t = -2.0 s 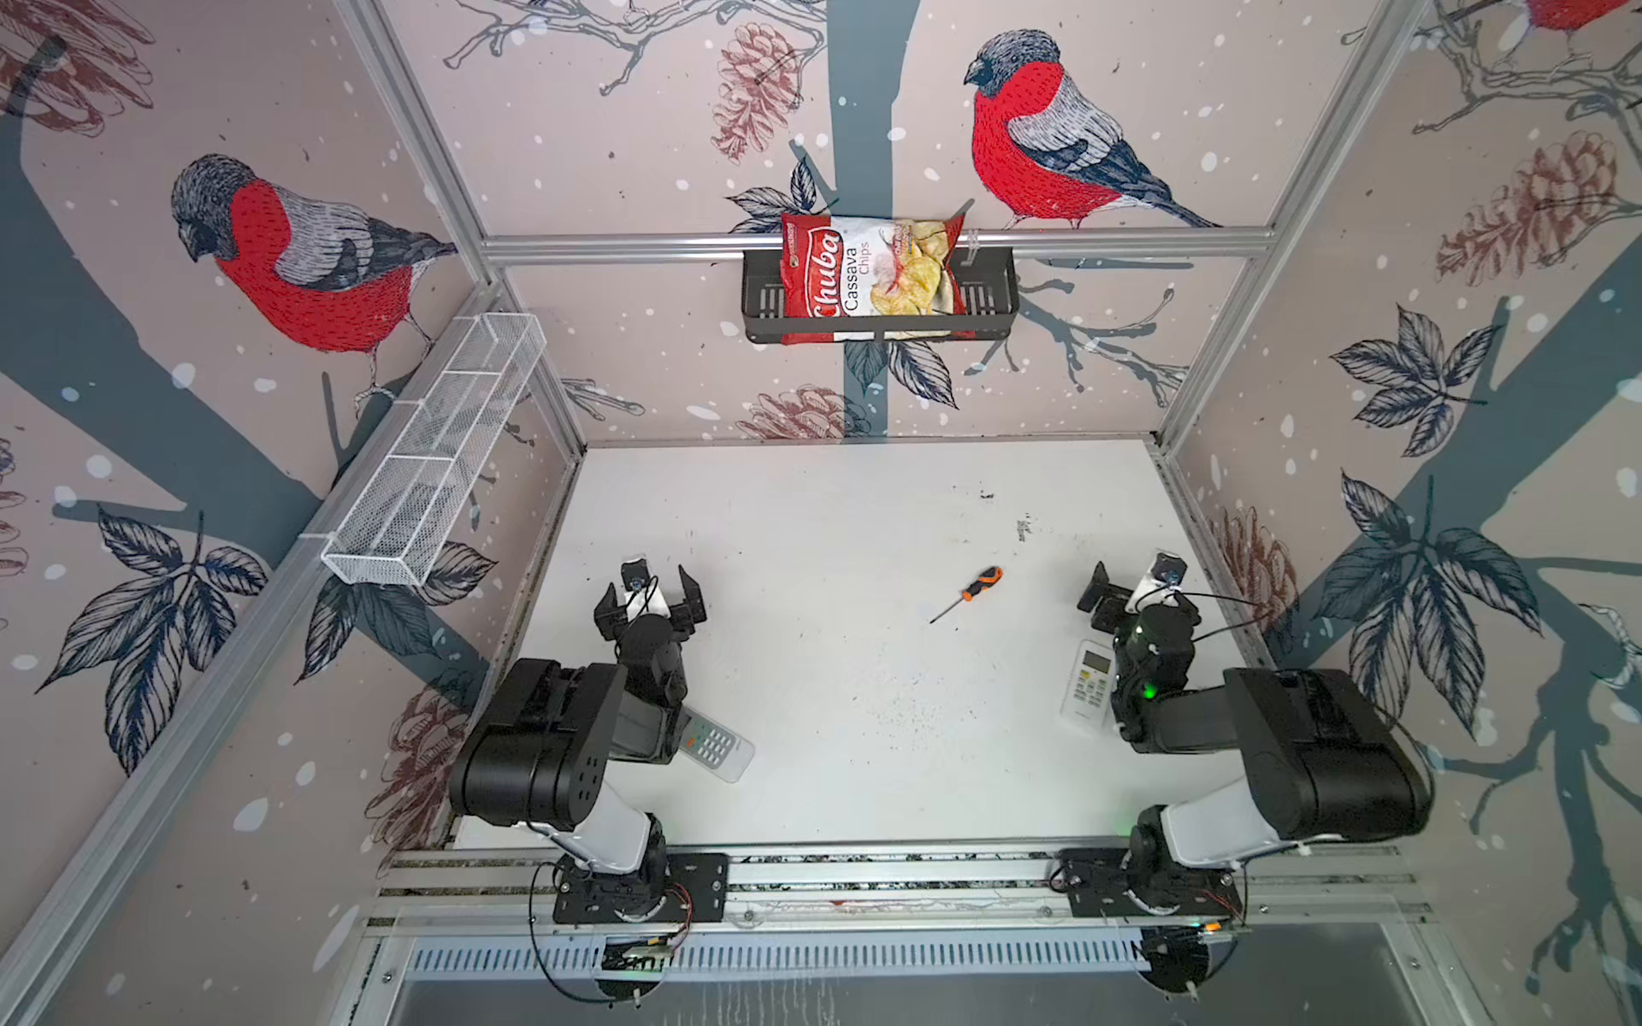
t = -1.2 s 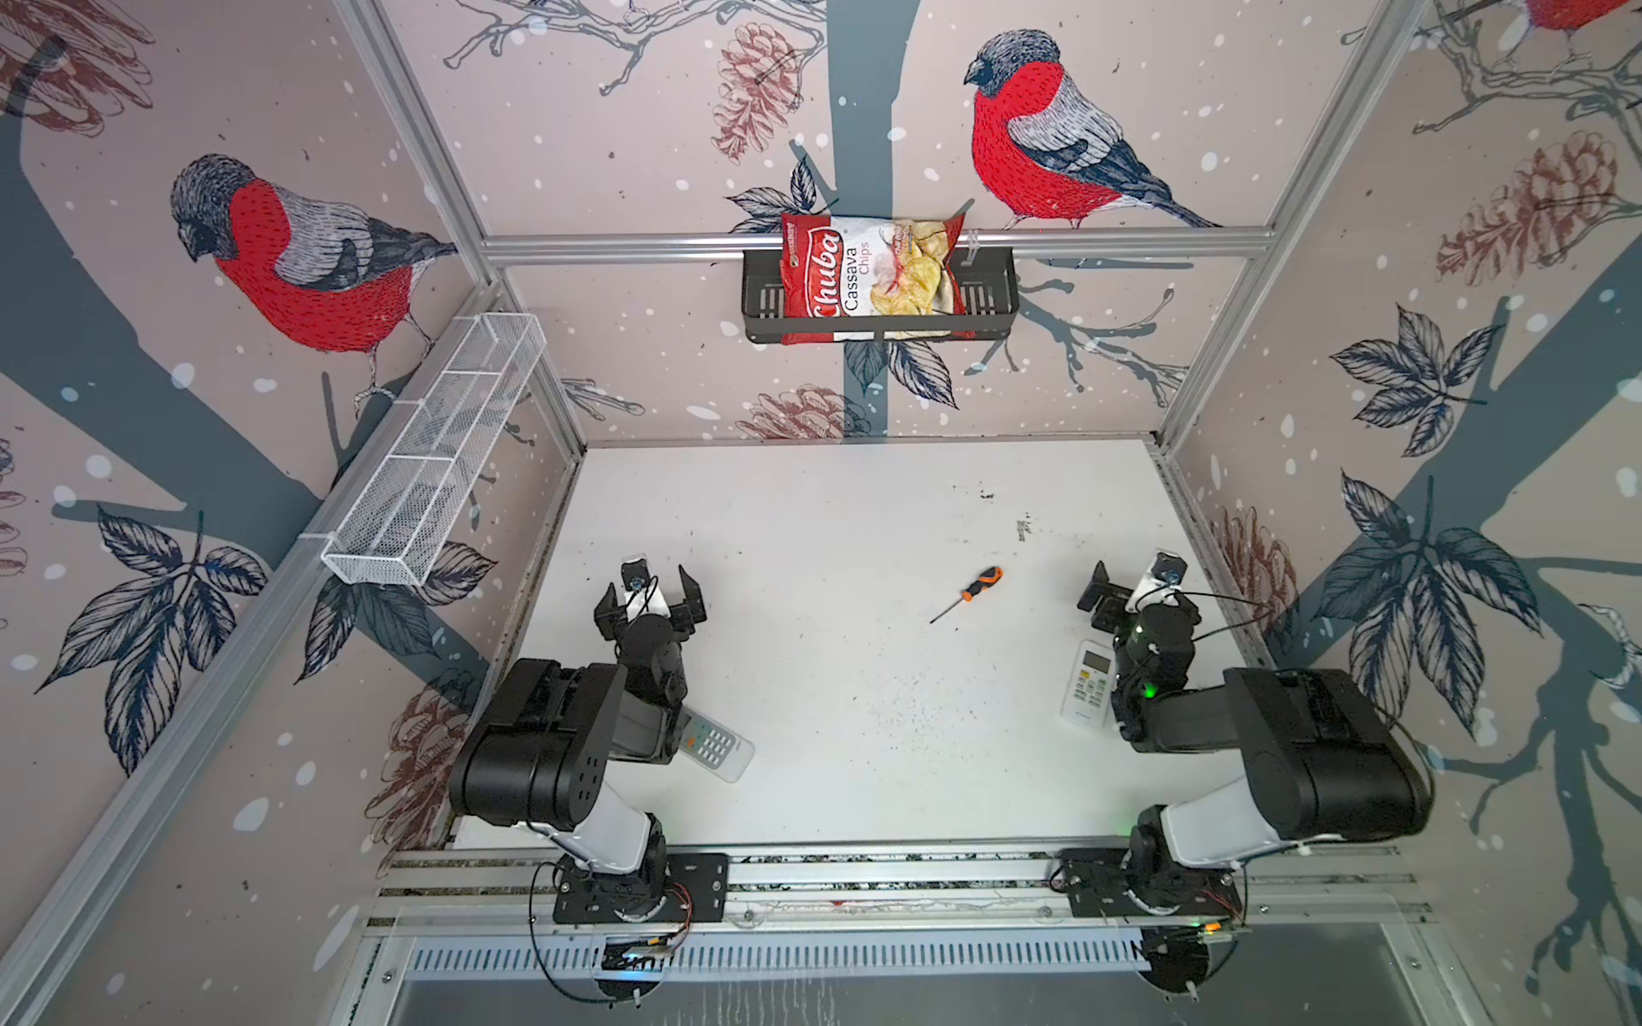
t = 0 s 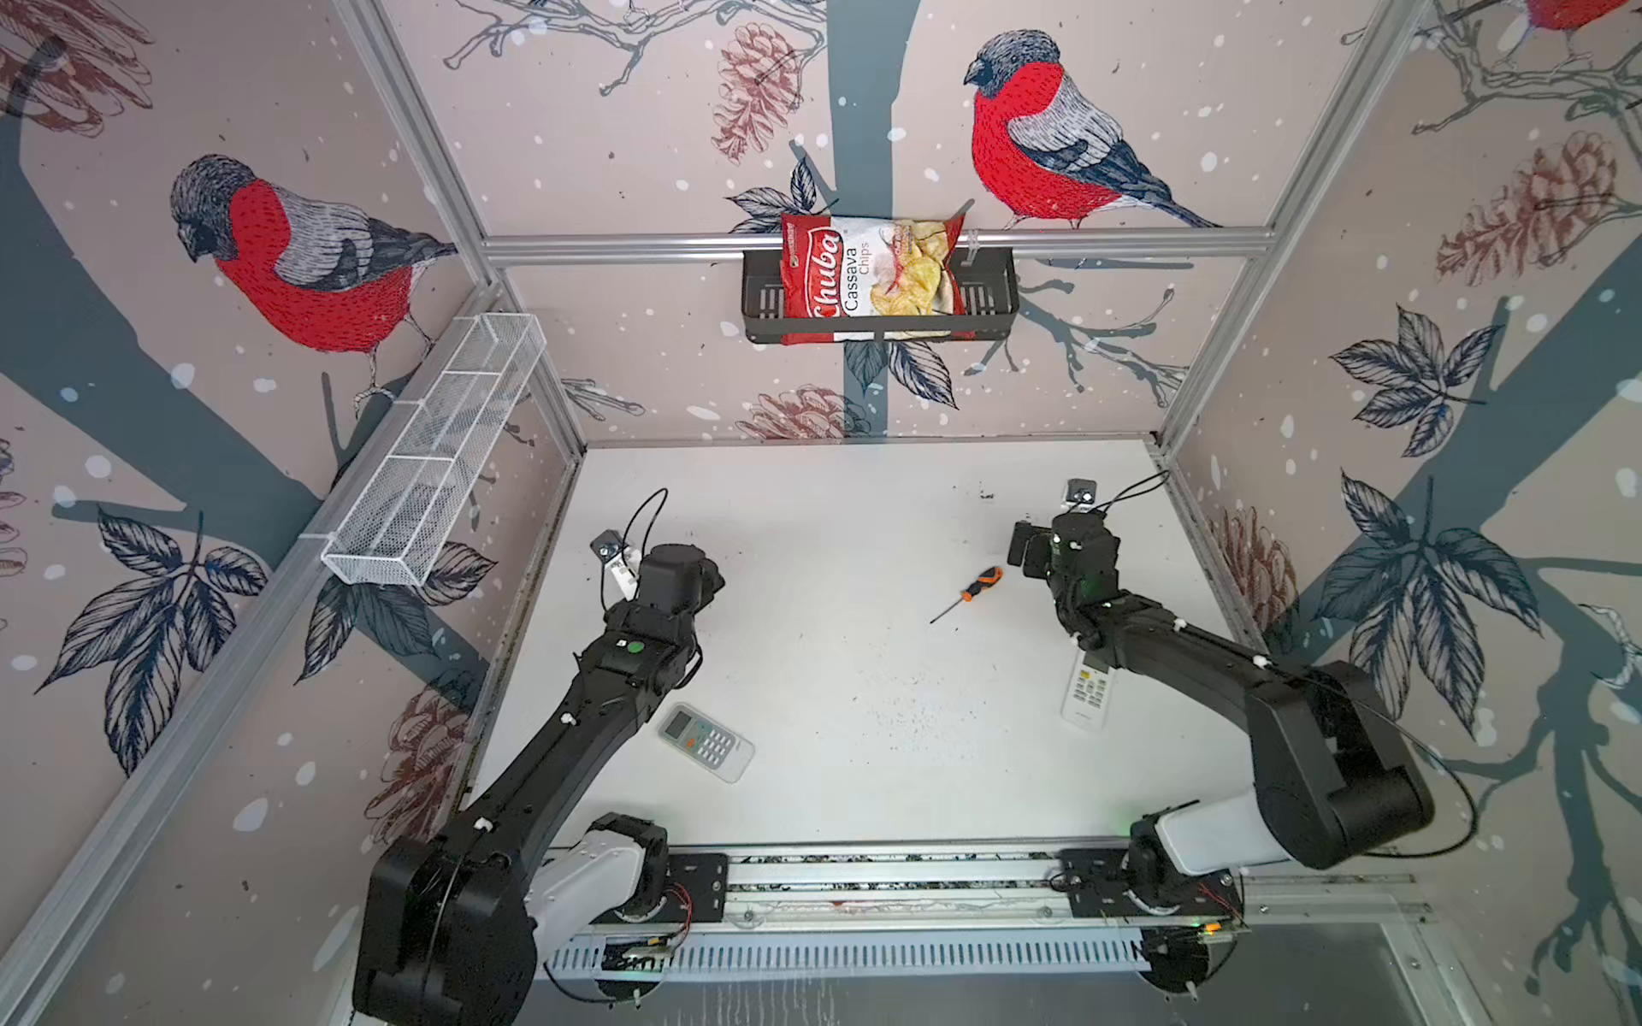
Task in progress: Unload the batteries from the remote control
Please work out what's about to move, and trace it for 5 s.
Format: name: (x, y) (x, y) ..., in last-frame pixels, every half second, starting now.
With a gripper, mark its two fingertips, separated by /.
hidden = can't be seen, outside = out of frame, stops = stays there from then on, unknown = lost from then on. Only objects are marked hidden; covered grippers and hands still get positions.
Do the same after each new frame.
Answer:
white remote control with grey keypad: (706, 741) (706, 741) (706, 741) (710, 741) (729, 728) (783, 675) (816, 621) (840, 587) (861, 576) (880, 573) (893, 572)
robot's left gripper: (636, 598)/(690, 555) (648, 687)/(691, 636) (653, 735)/(693, 682) (657, 735)/(690, 697) (676, 716)/(703, 688) (735, 655)/(760, 629) (786, 590)/(814, 572) (832, 545)/(858, 535) (863, 524)/(883, 521) (894, 509)/(908, 512) (906, 506)/(917, 511)
robot's right gripper: (1022, 524)/(1086, 533) (1007, 527)/(1068, 536) (1000, 535)/(1061, 542) (994, 536)/(1055, 543) (995, 537)/(1056, 543) (994, 540)/(1056, 545) (1004, 542)/(1062, 550) (976, 543)/(1023, 544) (938, 561)/(960, 542) (906, 574)/(914, 544) (896, 574)/(900, 539)

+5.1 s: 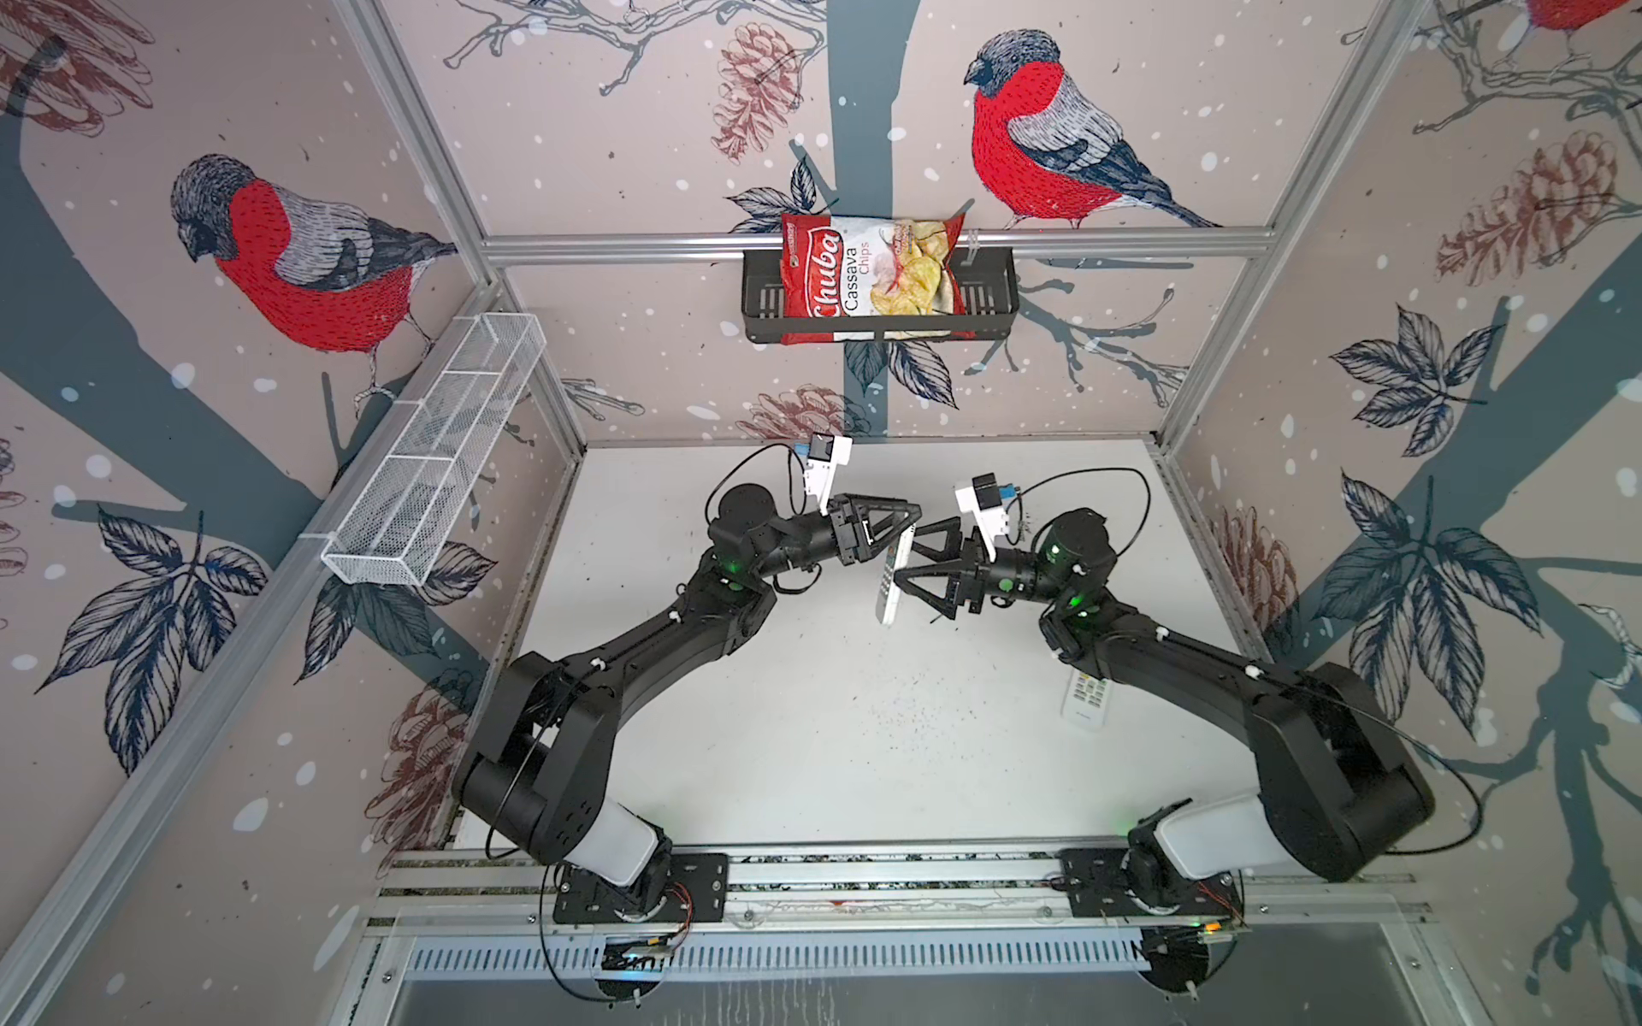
white remote control with grey keypad: (895, 572) (898, 569) (899, 566) (901, 564) (906, 559) (883, 580) (862, 601) (861, 614) (860, 627) stops
robot's left gripper: (908, 505)/(919, 511) (912, 501)/(921, 507) (911, 498)/(921, 505) (910, 495)/(921, 504) (884, 493)/(904, 501) (785, 530)/(830, 523) (736, 588)/(790, 584) (726, 617)/(780, 611) (724, 620)/(778, 613) (720, 622)/(775, 615) (757, 620)/(813, 625)
robot's right gripper: (895, 575)/(899, 538) (892, 572)/(892, 536) (890, 564)/(888, 539) (894, 560)/(892, 542) (898, 559)/(898, 541) (883, 569)/(901, 555) (846, 611)/(874, 595) (838, 635)/(862, 615) (835, 647)/(866, 617) (874, 657)/(907, 627) (894, 629)/(931, 605)

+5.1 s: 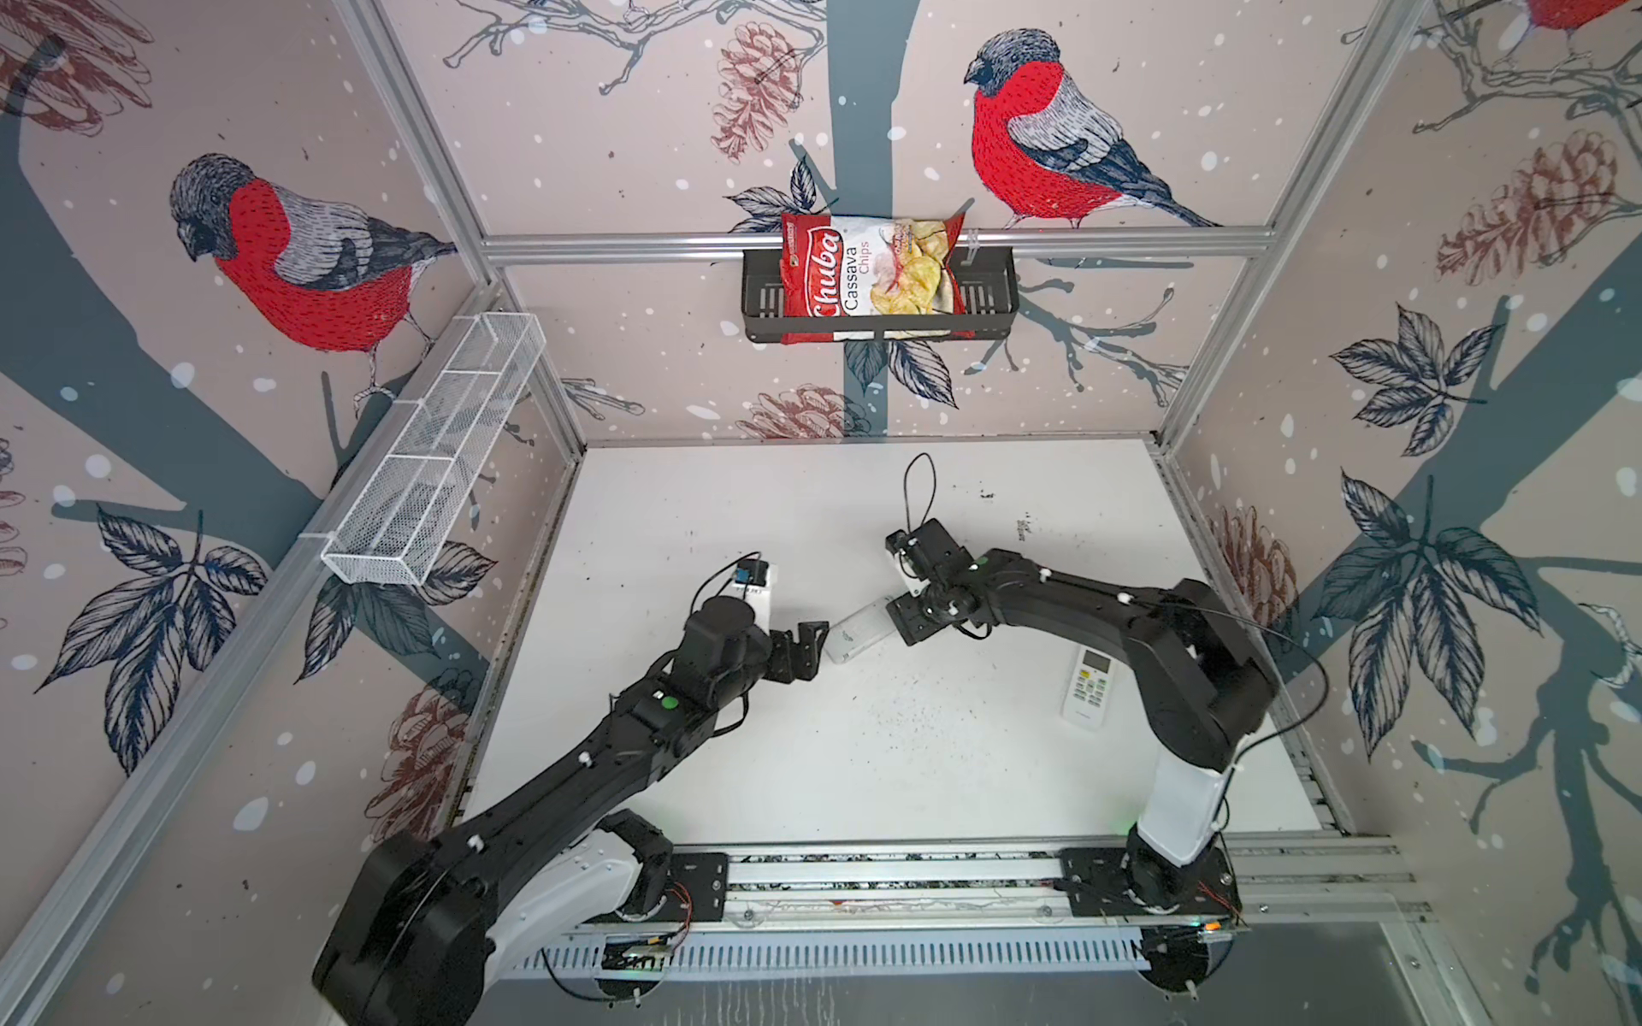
robot's left gripper: (770, 616)/(826, 625) (808, 616)/(861, 636) (818, 614)/(866, 639) (834, 620)/(872, 643) (841, 626)/(877, 651) (842, 632)/(875, 656) (845, 634)/(871, 652) (855, 657)/(883, 678) (854, 641)/(883, 664) (839, 634)/(869, 658) (840, 634)/(869, 660)
robot's right gripper: (897, 623)/(935, 600) (927, 594)/(974, 588) (928, 577)/(972, 574) (928, 577)/(973, 574) (926, 578)/(970, 574) (926, 577)/(970, 574) (928, 577)/(967, 573) (917, 582)/(952, 579) (886, 611)/(915, 600) (877, 620)/(899, 606) (866, 627)/(881, 614)

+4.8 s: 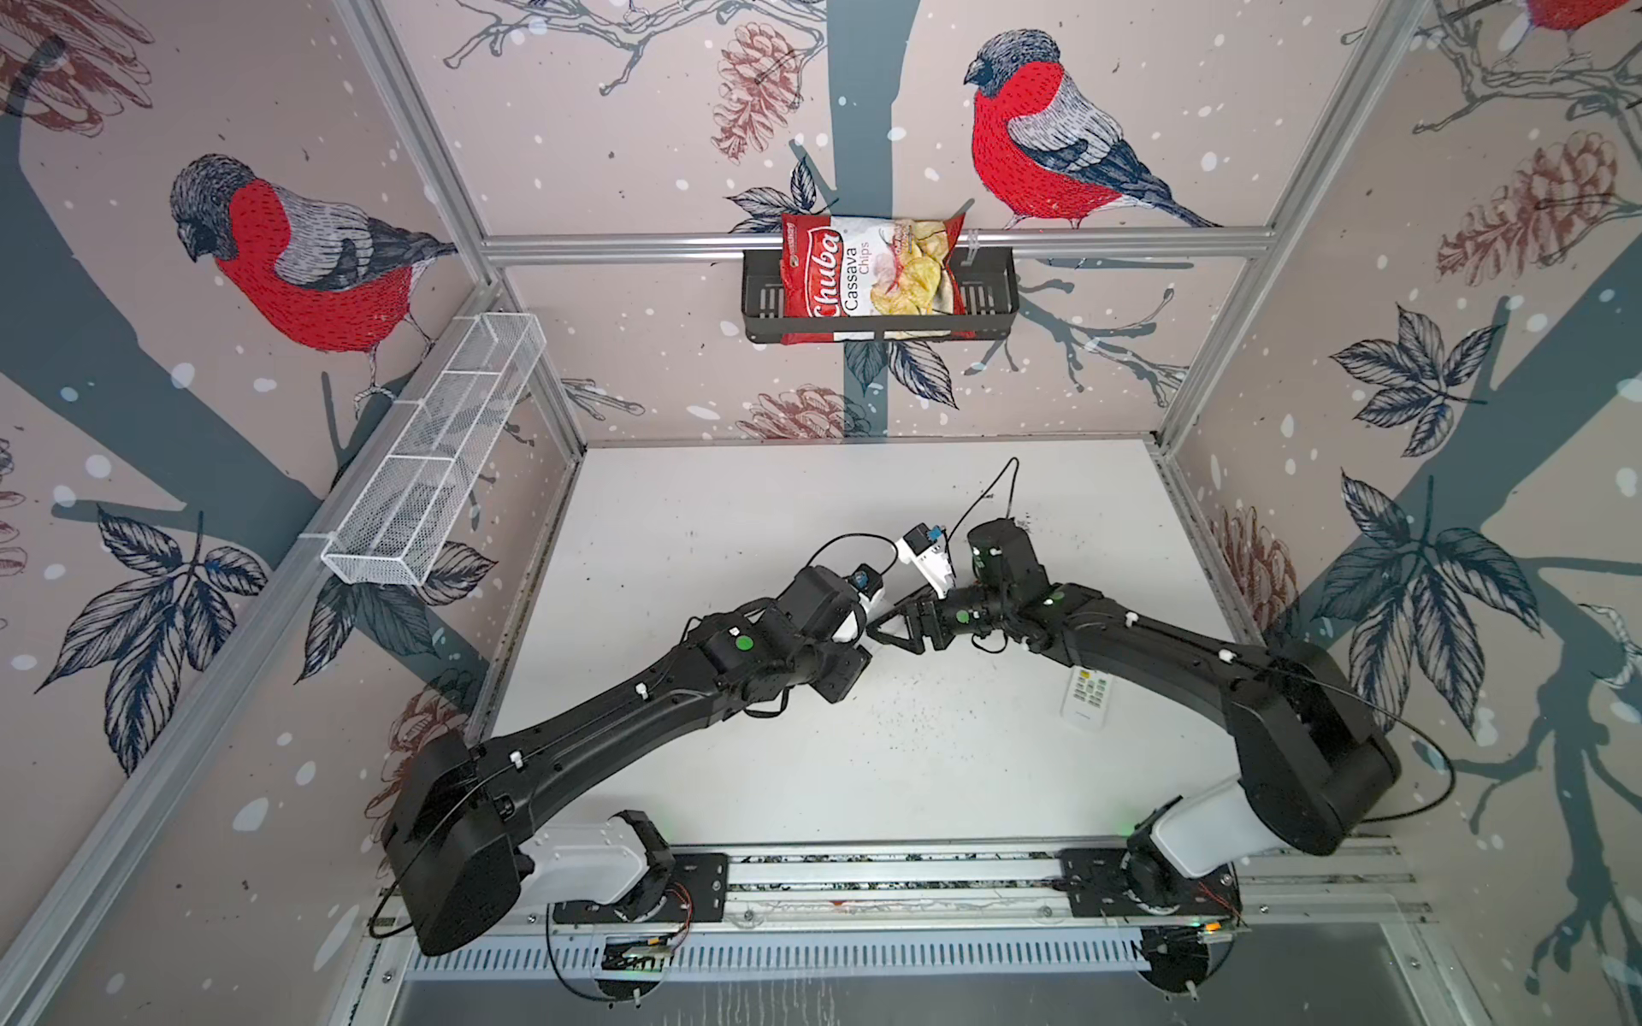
white remote control with grey keypad: (862, 636) (862, 641) (854, 649) (854, 649) (854, 649) (854, 646) (857, 639) (874, 628) (893, 614) stops
robot's left gripper: (835, 636)/(865, 661) (833, 641)/(861, 668) (824, 645)/(853, 671) (826, 640)/(855, 666) (821, 642)/(851, 668) (823, 638)/(853, 664) (825, 634)/(855, 659) (839, 627)/(867, 652) (864, 600)/(886, 628) stops
robot's right gripper: (868, 629)/(886, 614) (864, 629)/(876, 618) (867, 621)/(875, 614) (862, 629)/(875, 617) (867, 621)/(873, 616) (867, 619)/(877, 612) (892, 602)/(912, 594) (946, 572)/(977, 571) (983, 557)/(1016, 562) stops

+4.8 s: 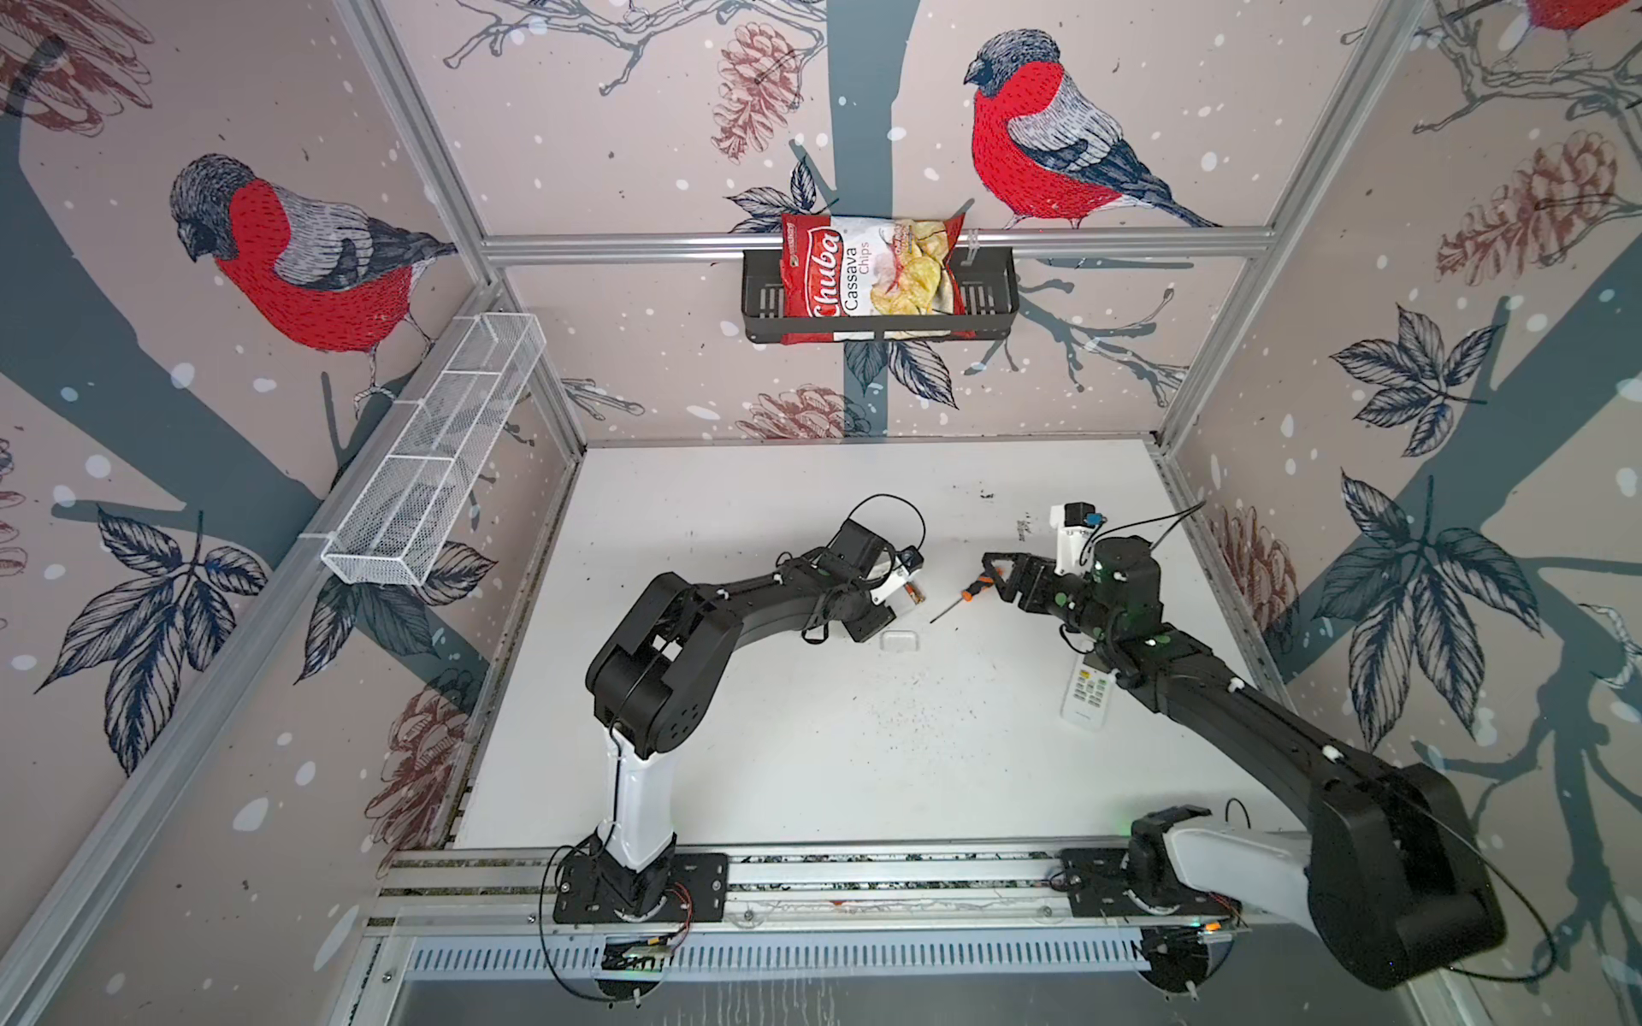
orange and black screwdriver: (970, 593) (970, 593) (970, 593) (970, 593) (970, 593) (969, 594) (966, 595) (960, 587) (957, 586) (955, 585) (959, 551)
robot's left gripper: (870, 594)/(888, 621) (861, 593)/(888, 630) (845, 588)/(881, 618) (821, 582)/(862, 607) (794, 587)/(852, 602) (783, 608)/(837, 622) (787, 612)/(840, 628) (788, 614)/(841, 631) (785, 615)/(840, 632) (834, 613)/(870, 630) (902, 598)/(926, 612)
robot's right gripper: (984, 558)/(1017, 563) (984, 557)/(1016, 563) (976, 560)/(1007, 563) (977, 557)/(1010, 564) (980, 556)/(1016, 569) (968, 565)/(1002, 578) (967, 575)/(998, 587) (964, 567)/(984, 574) (957, 562)/(970, 566) (949, 554)/(962, 557) (956, 516)/(967, 519)

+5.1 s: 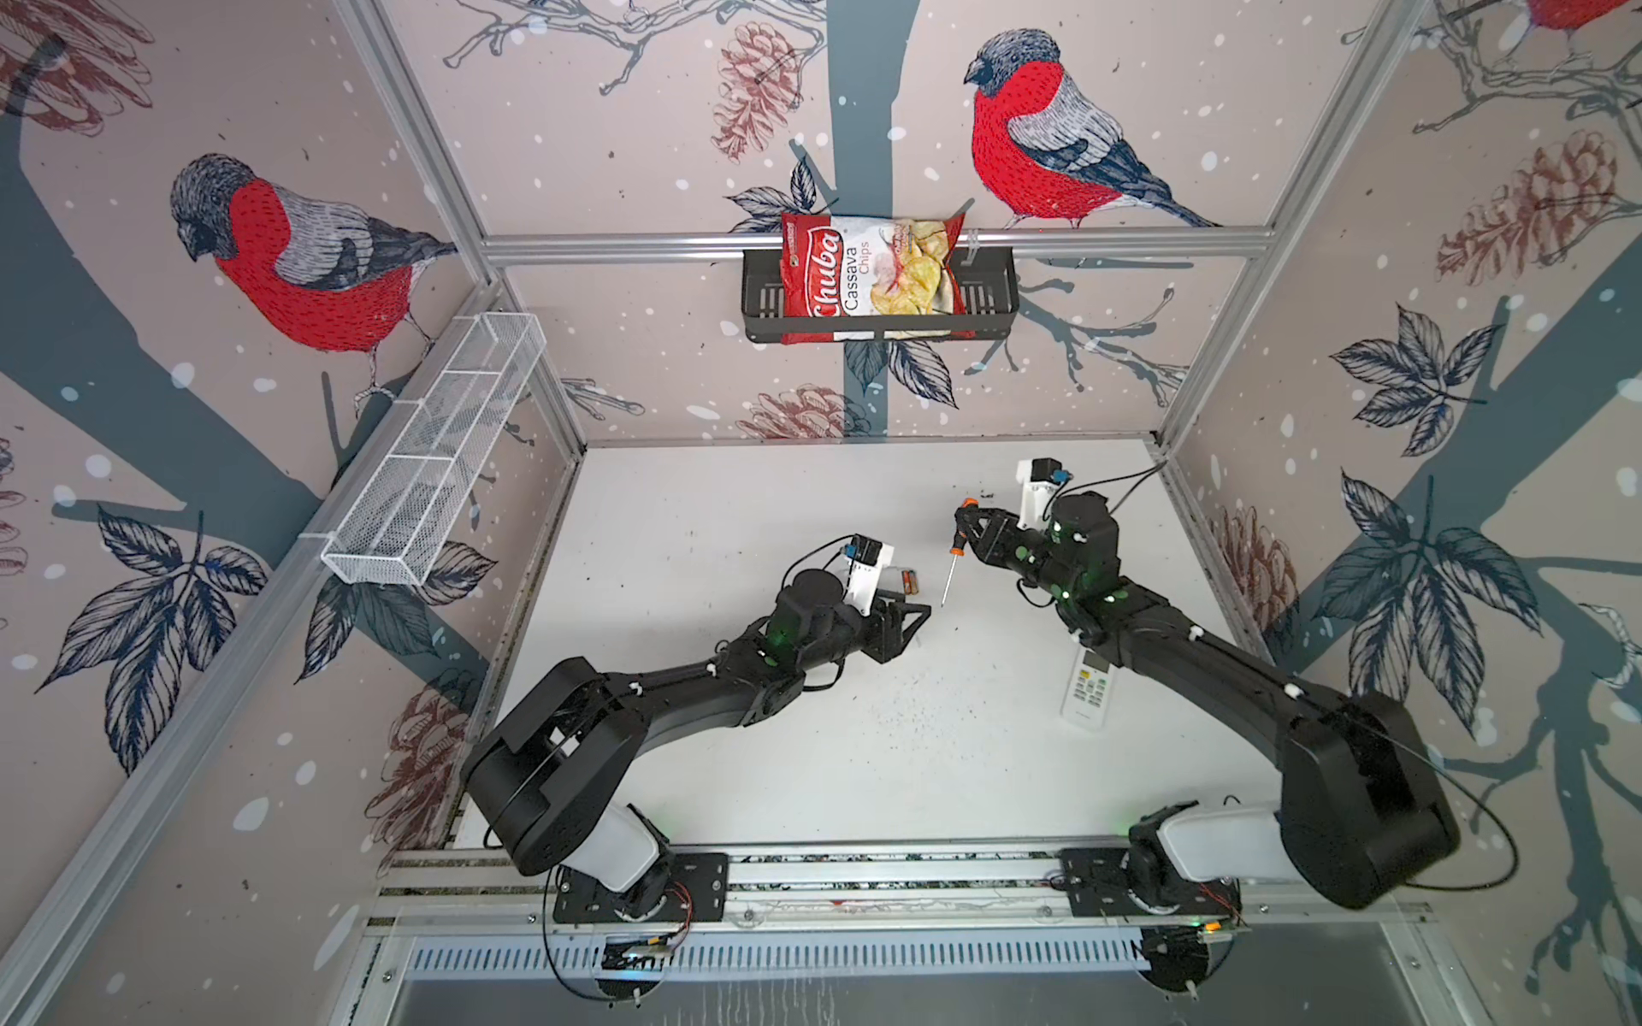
orange and black screwdriver: (960, 544) (960, 562) (954, 562) (932, 569) (899, 585) (880, 603) (877, 603) (877, 603) (883, 605) (889, 607) (926, 580)
robot's left gripper: (907, 598)/(930, 611) (935, 591)/(953, 602) (945, 597)/(948, 599) (926, 592)/(927, 593) (883, 621)/(885, 622) (861, 631)/(862, 633) (856, 629)/(858, 631) (857, 635)/(858, 637) (857, 632)/(859, 634) (848, 623)/(861, 635) (782, 593)/(834, 613)
robot's right gripper: (957, 513)/(968, 516) (959, 531)/(968, 534) (949, 535)/(958, 538) (949, 531)/(967, 535) (936, 543)/(962, 545) (903, 578)/(925, 575) (880, 595)/(901, 589) (869, 602)/(881, 598) (863, 608)/(868, 606) (870, 606)/(874, 605) (922, 574)/(926, 575)

